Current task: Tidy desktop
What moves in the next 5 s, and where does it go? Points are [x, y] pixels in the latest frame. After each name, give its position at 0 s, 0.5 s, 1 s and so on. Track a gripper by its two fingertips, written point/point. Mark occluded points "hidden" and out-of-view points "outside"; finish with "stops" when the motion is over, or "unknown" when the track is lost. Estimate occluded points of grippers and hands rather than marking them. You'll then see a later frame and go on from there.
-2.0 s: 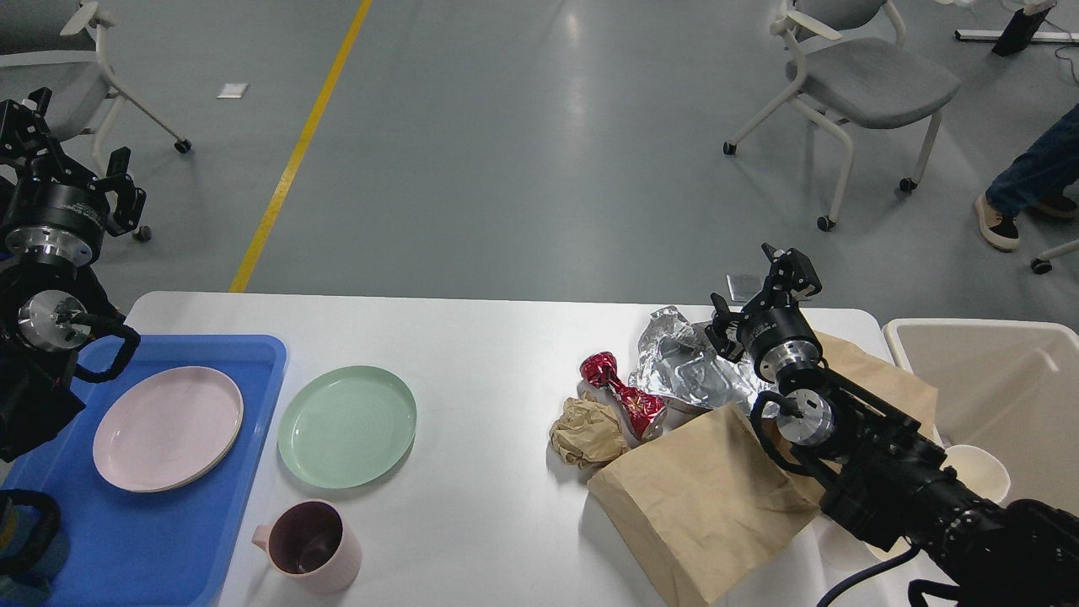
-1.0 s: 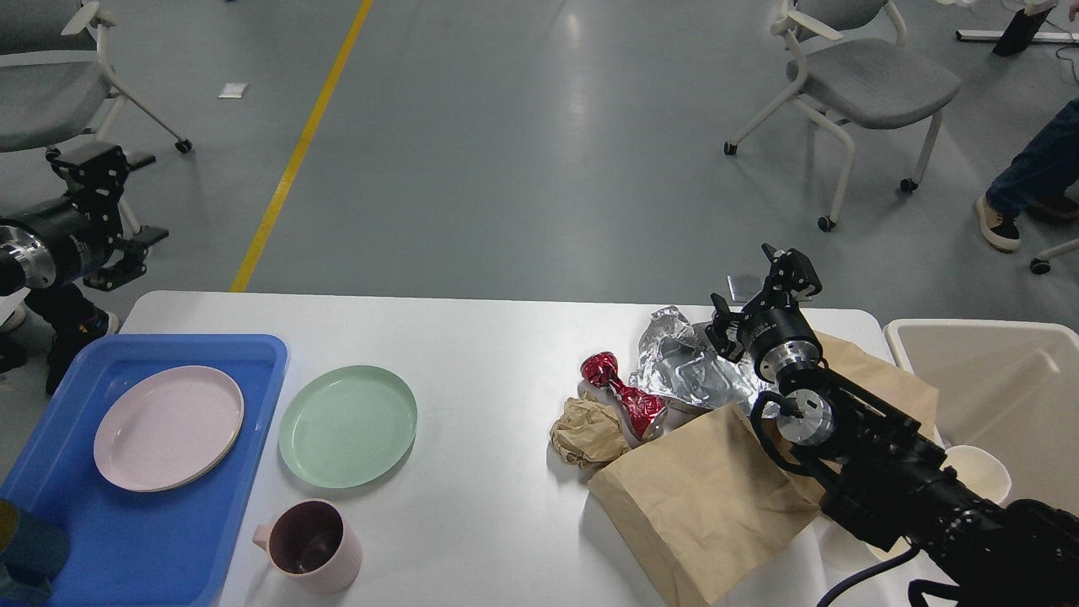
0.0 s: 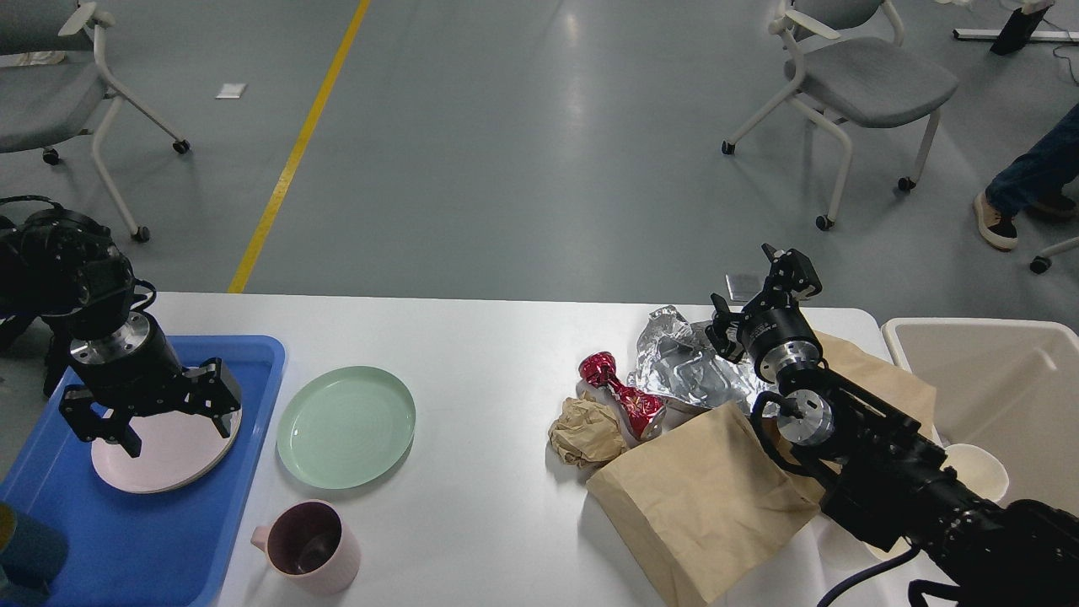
pink mug: [312, 546] [312, 546] [312, 546] [314, 543] [319, 540] [337, 521] [356, 445] [229, 420] [126, 511] [116, 538] [130, 538]
robot's left gripper: [222, 421]/[141, 438] [277, 455]/[195, 454] [312, 487]/[235, 475] [310, 509]/[237, 495] [314, 510]/[275, 503] [296, 513]/[296, 513] [338, 465]/[338, 465] [207, 393]/[207, 393] [60, 523]/[60, 523] [60, 545]/[60, 545] [105, 524]/[59, 542]

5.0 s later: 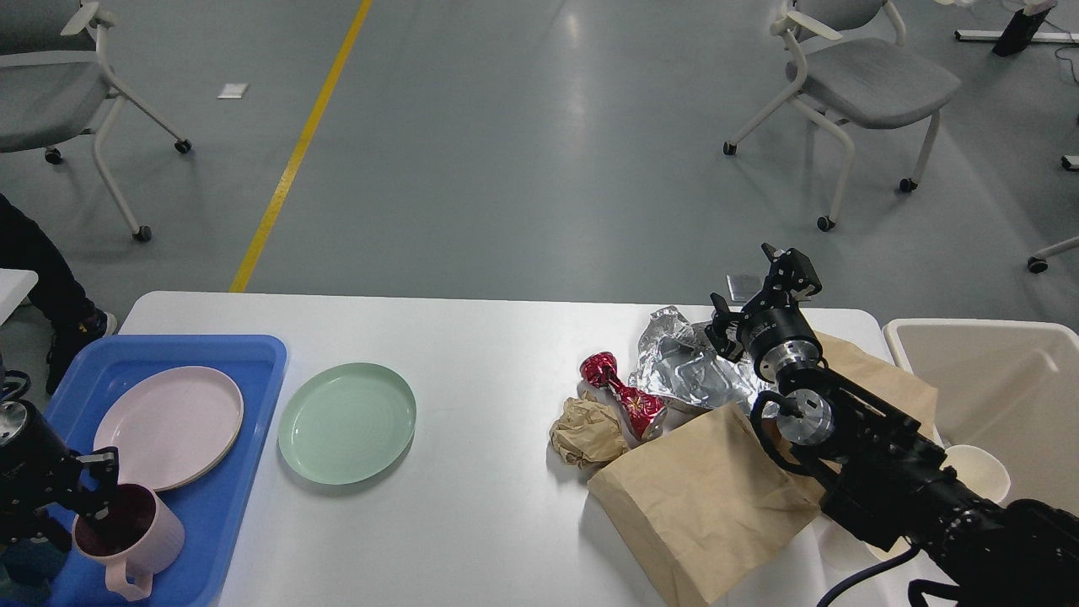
green plate: [347, 423] [347, 423] [347, 423] [347, 423] [347, 423] [347, 423] [347, 423] [347, 423] [363, 448] [392, 494] [337, 404]
robot's left gripper: [105, 524]/[59, 542] [108, 491]/[18, 522] [127, 345]/[29, 357] [275, 382]/[195, 392] [353, 429]/[287, 437] [345, 454]/[282, 467] [343, 456]/[283, 474] [353, 457]/[298, 476] [333, 514]/[333, 514] [329, 517]/[329, 517] [273, 433]/[273, 433]

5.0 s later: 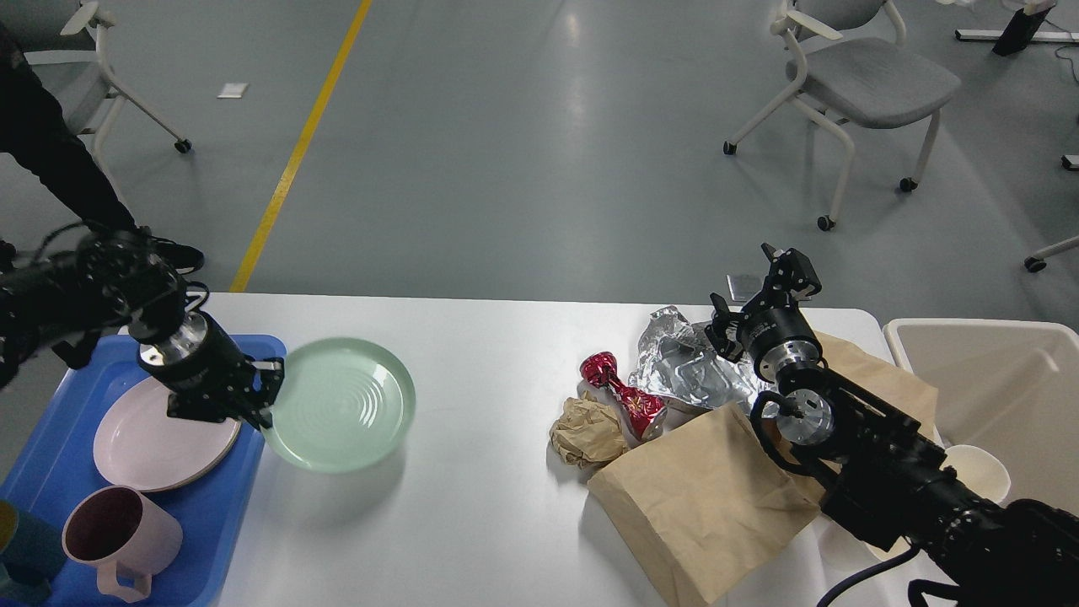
green plate: [339, 405] [164, 342] [135, 378] [155, 397] [164, 422] stops
robot's left gripper: [274, 435]/[274, 435] [74, 375]/[74, 375] [51, 409]/[51, 409] [90, 417]/[84, 421] [102, 423]/[63, 446] [72, 344]/[1, 387] [43, 288]/outside [99, 218]/[132, 279] [154, 140]/[214, 191] [178, 97]/[244, 147] [184, 107]/[246, 158]

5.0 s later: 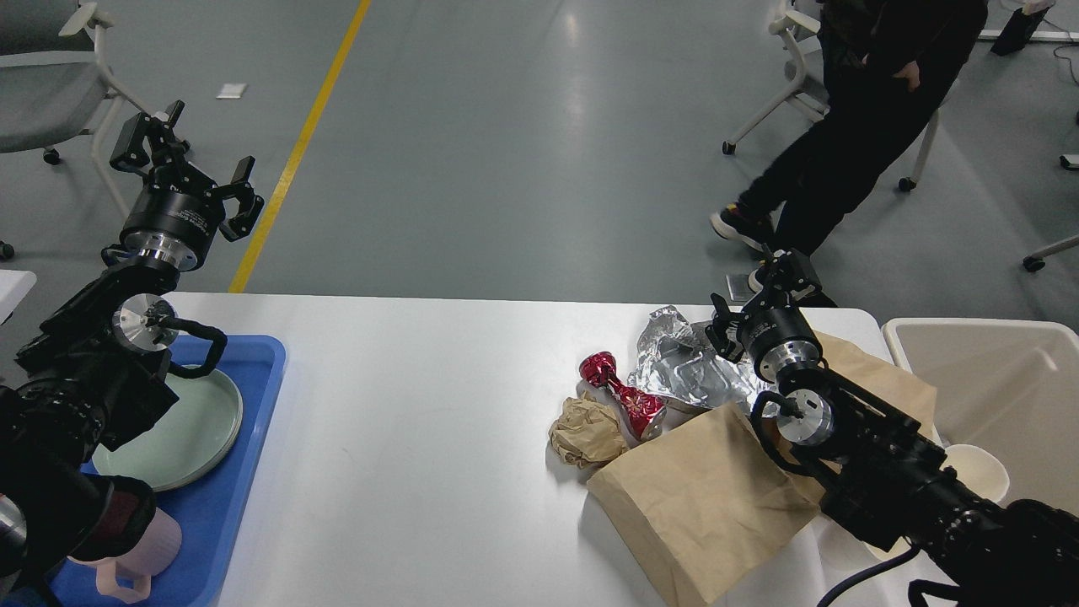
robot's left gripper: [184, 107]/[246, 158] [180, 136]/[244, 181] [215, 181]/[273, 224] [203, 164]/[263, 208] [215, 195]/[272, 237] [202, 197]/[263, 237] stops
robot's right gripper: [767, 247]/[720, 292] [767, 247]/[720, 292] [767, 247]/[720, 292] [767, 247]/[720, 292] [767, 247]/[720, 292] [767, 246]/[720, 291] [767, 246]/[720, 291] [766, 247]/[720, 292] [862, 210]/[810, 257] [906, 210]/[852, 257] [911, 177]/[854, 226]

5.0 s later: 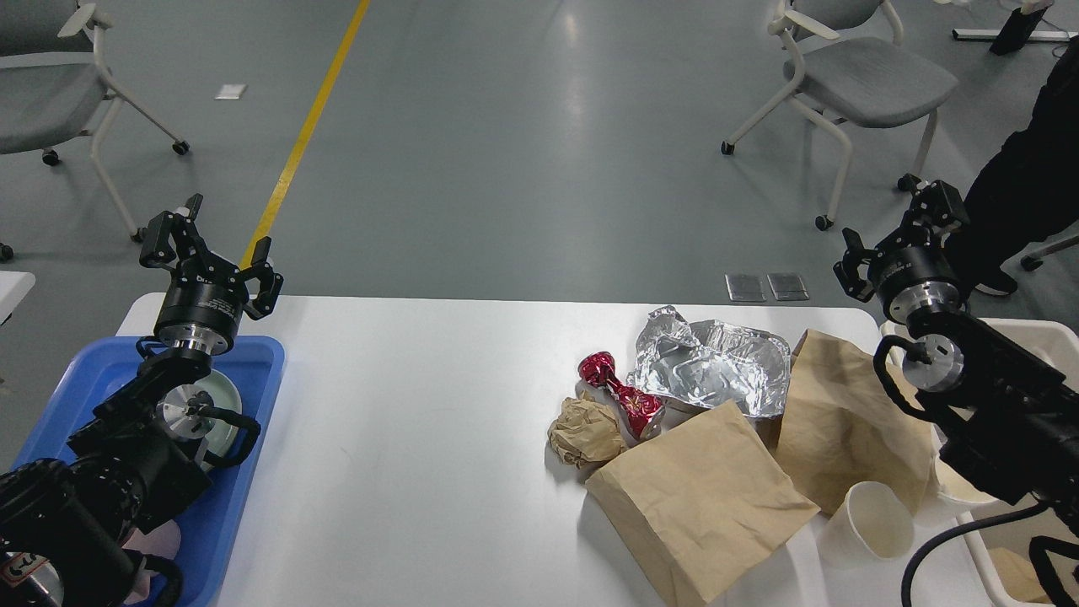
white paper cup: [963, 486] [963, 486] [963, 486] [963, 486] [963, 486] [960, 484] [974, 482] [963, 466] [1026, 387] [1075, 193] hidden
robot's right gripper: [911, 178]/[855, 227] [786, 163]/[806, 216] [746, 279]/[808, 301] [789, 337]/[868, 353] [989, 457]/outside [969, 486]/[1052, 516] [1027, 496]/[1027, 496] [1005, 475]/[1005, 475] [1075, 398]/[1075, 398] outside outside

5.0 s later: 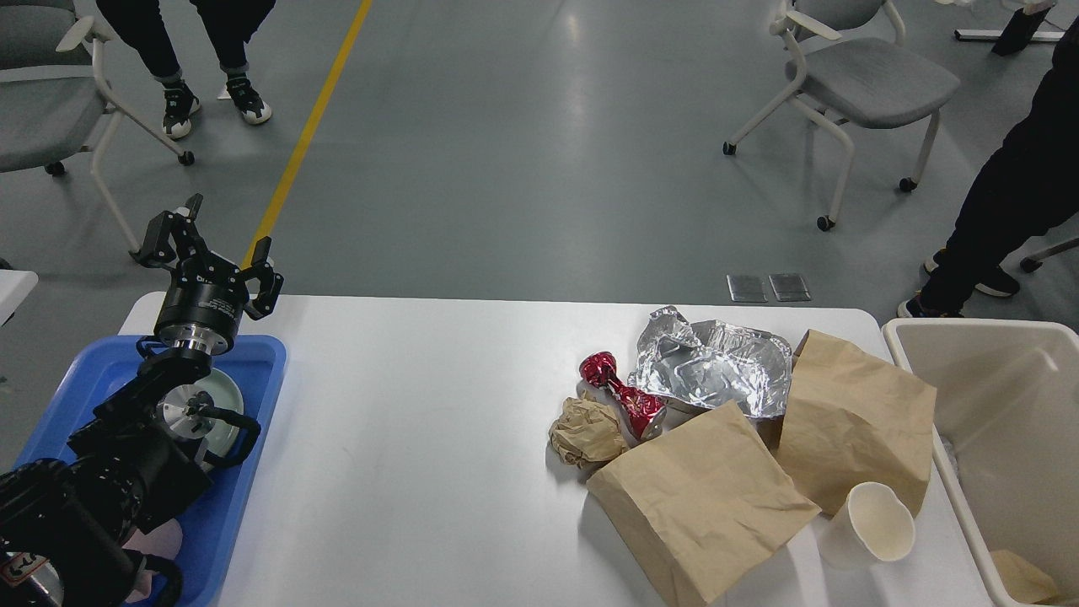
brown paper bag: [856, 425] [856, 425] [856, 425] [856, 425] [849, 424] [837, 422] [828, 421] [859, 435] [919, 340] [955, 150] [1025, 271]
robot's right gripper: outside [1065, 291]/outside [745, 221]/[816, 226] [744, 292]/[827, 299] [896, 386]/[970, 415] [892, 418]/[959, 453] [869, 414]/[910, 436] [908, 427]/[908, 427] [965, 289]/[965, 289] [1006, 95]/[1006, 95] outside

